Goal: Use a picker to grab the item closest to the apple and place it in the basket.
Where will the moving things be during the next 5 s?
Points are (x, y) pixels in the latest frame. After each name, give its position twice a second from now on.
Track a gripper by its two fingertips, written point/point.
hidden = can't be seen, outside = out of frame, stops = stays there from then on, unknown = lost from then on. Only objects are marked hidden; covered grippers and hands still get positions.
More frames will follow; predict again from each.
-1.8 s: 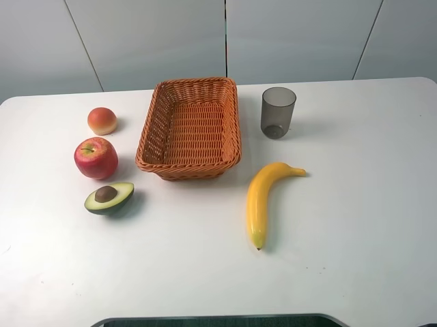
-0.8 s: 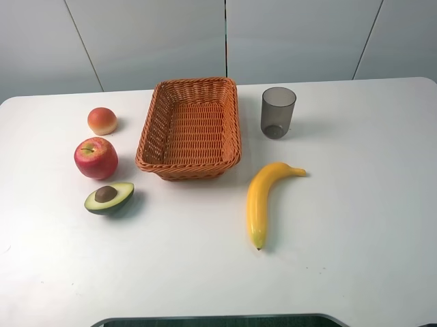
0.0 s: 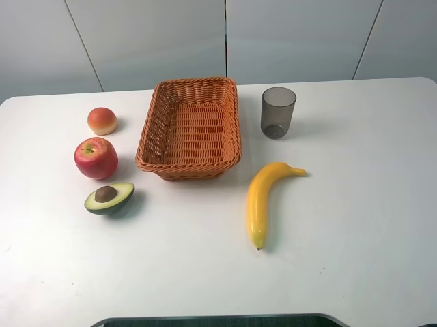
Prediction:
black robot gripper: outside outside outside (126, 202)/(137, 211) (113, 187)/(132, 203) (106, 183)/(127, 203) (103, 187)/(124, 209) (105, 190)/(128, 214) (109, 192)/(131, 216) (111, 192)/(130, 213) (109, 187)/(128, 208)

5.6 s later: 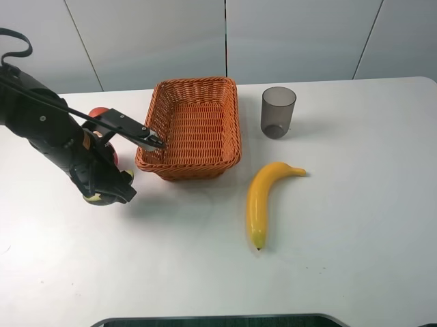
avocado half with pit: (109, 188) (102, 167) (121, 121) (167, 100) (185, 110) (190, 123) (198, 123) stops
black robot gripper: (106, 181)/(126, 202) (101, 162)/(122, 182) (118, 115)/(142, 132) (159, 96)/(188, 108) (175, 107)/(205, 116) (176, 121)/(207, 129) (167, 120)/(208, 129) (147, 110)/(190, 120) (126, 99)/(171, 112) (57, 98)/(91, 111) (0, 99)/(24, 112)

